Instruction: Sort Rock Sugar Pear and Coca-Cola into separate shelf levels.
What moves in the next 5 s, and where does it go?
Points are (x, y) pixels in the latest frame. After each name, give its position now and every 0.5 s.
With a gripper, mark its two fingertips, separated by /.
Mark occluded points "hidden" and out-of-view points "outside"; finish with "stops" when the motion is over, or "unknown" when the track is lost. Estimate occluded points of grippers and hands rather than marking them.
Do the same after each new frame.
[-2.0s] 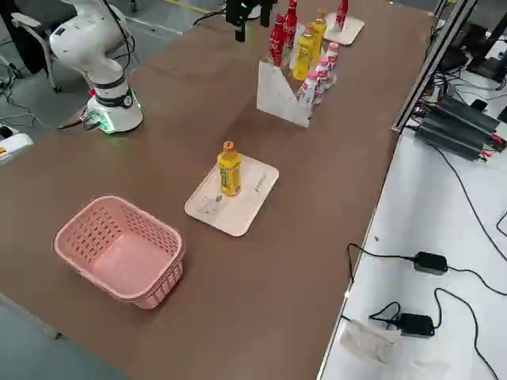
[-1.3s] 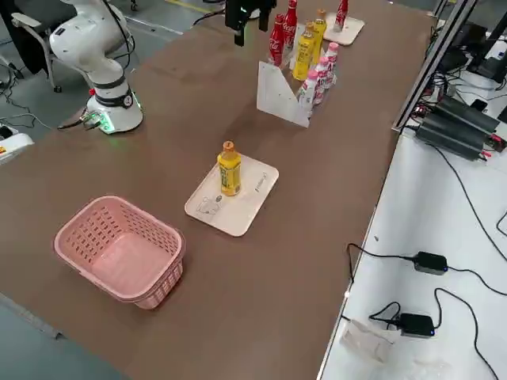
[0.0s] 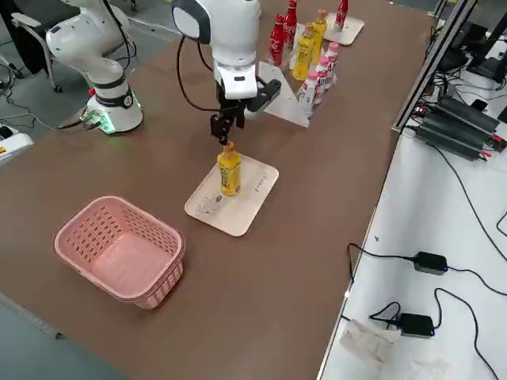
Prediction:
yellow pear drink bottle: (230, 170) (230, 170) (230, 170) (230, 170) (230, 170) (230, 170) (230, 170) (231, 167) (242, 141) (263, 90) (280, 67)
black robot gripper: (223, 144)/(240, 127) (223, 151)/(240, 134) (223, 154)/(240, 138) (222, 154)/(239, 139) (221, 155)/(238, 140) (222, 154)/(236, 142) (224, 153)/(234, 144) (227, 150)/(234, 142) (238, 121)/(246, 113) (261, 64)/(268, 56) (279, 42)/(286, 35)

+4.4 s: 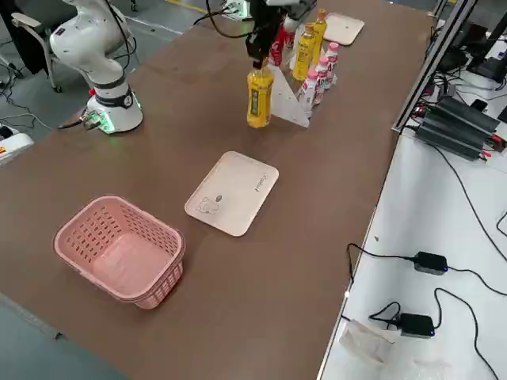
yellow pear drink bottle: (260, 94) (276, 71) (293, 49) (299, 45) (298, 54) (297, 64) (296, 67) stops
black robot gripper: (257, 68)/(265, 60) (276, 46)/(283, 39) (294, 25)/(301, 19) (300, 22)/(307, 16) (299, 32)/(306, 26) (297, 43)/(304, 36) (297, 49)/(306, 40) (299, 54)/(311, 39) (301, 58)/(316, 39) (271, 51)/(292, 35) (240, 45)/(267, 31)

